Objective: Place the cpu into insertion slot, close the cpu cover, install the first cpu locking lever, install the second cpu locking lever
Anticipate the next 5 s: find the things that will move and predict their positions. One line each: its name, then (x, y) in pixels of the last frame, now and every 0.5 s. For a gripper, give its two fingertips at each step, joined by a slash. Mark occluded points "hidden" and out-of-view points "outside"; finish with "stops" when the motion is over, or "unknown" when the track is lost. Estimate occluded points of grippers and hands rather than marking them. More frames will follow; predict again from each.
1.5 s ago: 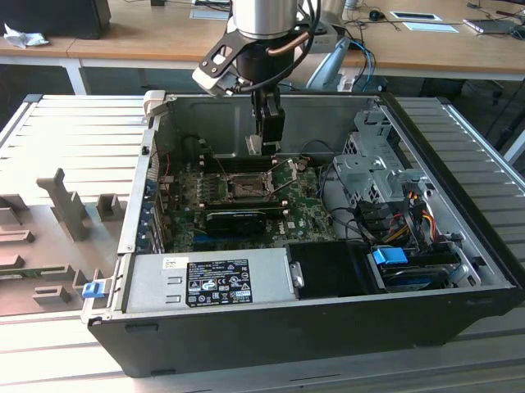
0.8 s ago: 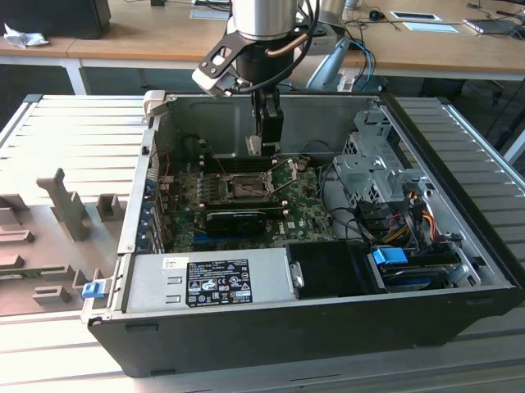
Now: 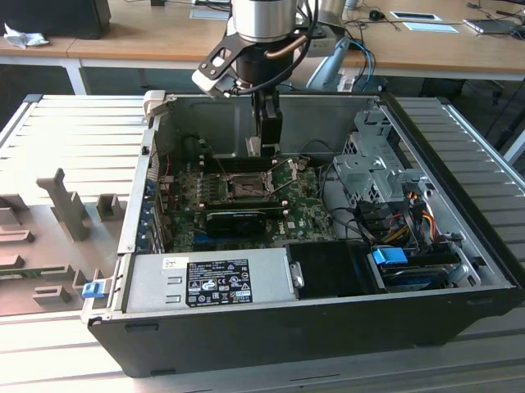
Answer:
silver square CPU: (262, 147) (262, 151) (262, 151) (261, 155) (260, 160) (259, 163) (259, 166) (258, 169) (256, 173) (254, 174) (251, 174)
gripper: (269, 164)/(264, 146) (268, 168)/(264, 150) (267, 168)/(264, 151) (267, 169)/(263, 151) (265, 176)/(262, 158) (265, 179)/(262, 162) (264, 183)/(261, 165) (263, 188)/(261, 170) (261, 191)/(257, 174) (260, 191)/(256, 173) (257, 190)/(253, 173)

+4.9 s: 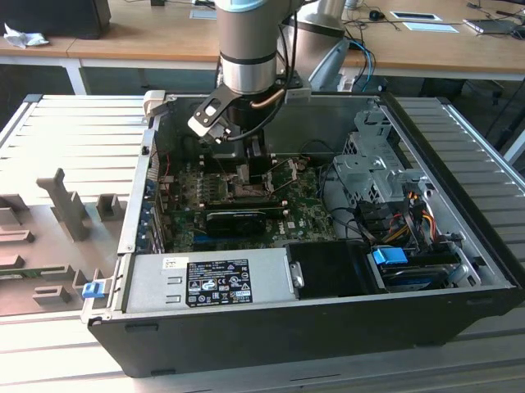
silver square CPU: (252, 174) (250, 175) (247, 177) (247, 180) (248, 182) stops
gripper: (257, 190)/(253, 173) (255, 191)/(252, 174) (251, 194)/(248, 177) (251, 198)/(249, 181) (251, 200)/(249, 183) (251, 202)/(250, 185) (251, 202)/(249, 185) (251, 203)/(249, 183) (252, 202)/(250, 183) (252, 202)/(250, 182) (252, 197)/(250, 180)

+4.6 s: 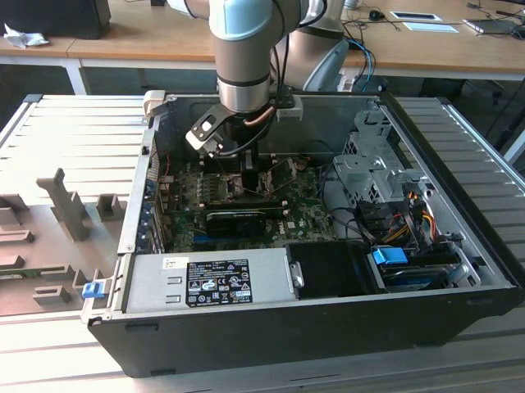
gripper: (252, 202)/(250, 182) (252, 196)/(251, 182) (252, 191)/(251, 186) (251, 189)/(251, 188) (251, 188)/(251, 188) (251, 188)/(251, 187) stops

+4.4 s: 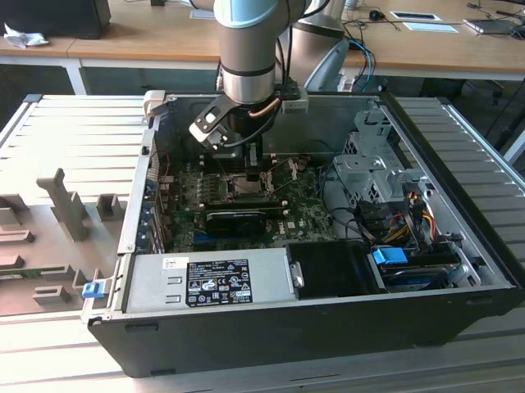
gripper: (255, 187)/(255, 187) (255, 187)/(255, 187) (256, 187)/(256, 187) (256, 184)/(256, 184) (256, 177)/(256, 177) (258, 175)/(258, 174) (260, 173)/(260, 173) (261, 170)/(261, 170) (262, 168)/(262, 168) (262, 164)/(262, 164) (268, 164)/(267, 163)

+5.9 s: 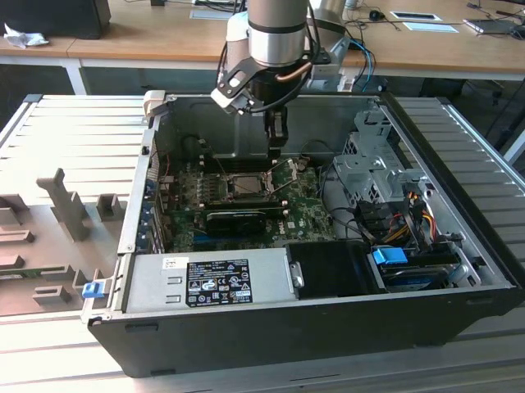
gripper: (275, 163)/(275, 163) (276, 163)/(276, 163) (276, 163)/(276, 163) (278, 163)/(277, 163) (283, 163)/(283, 163) (289, 163)/(289, 163) (298, 163)/(297, 163) (305, 165)/(305, 165) (310, 171)/(310, 171) (305, 173)/(305, 172) (301, 172)/(301, 171)

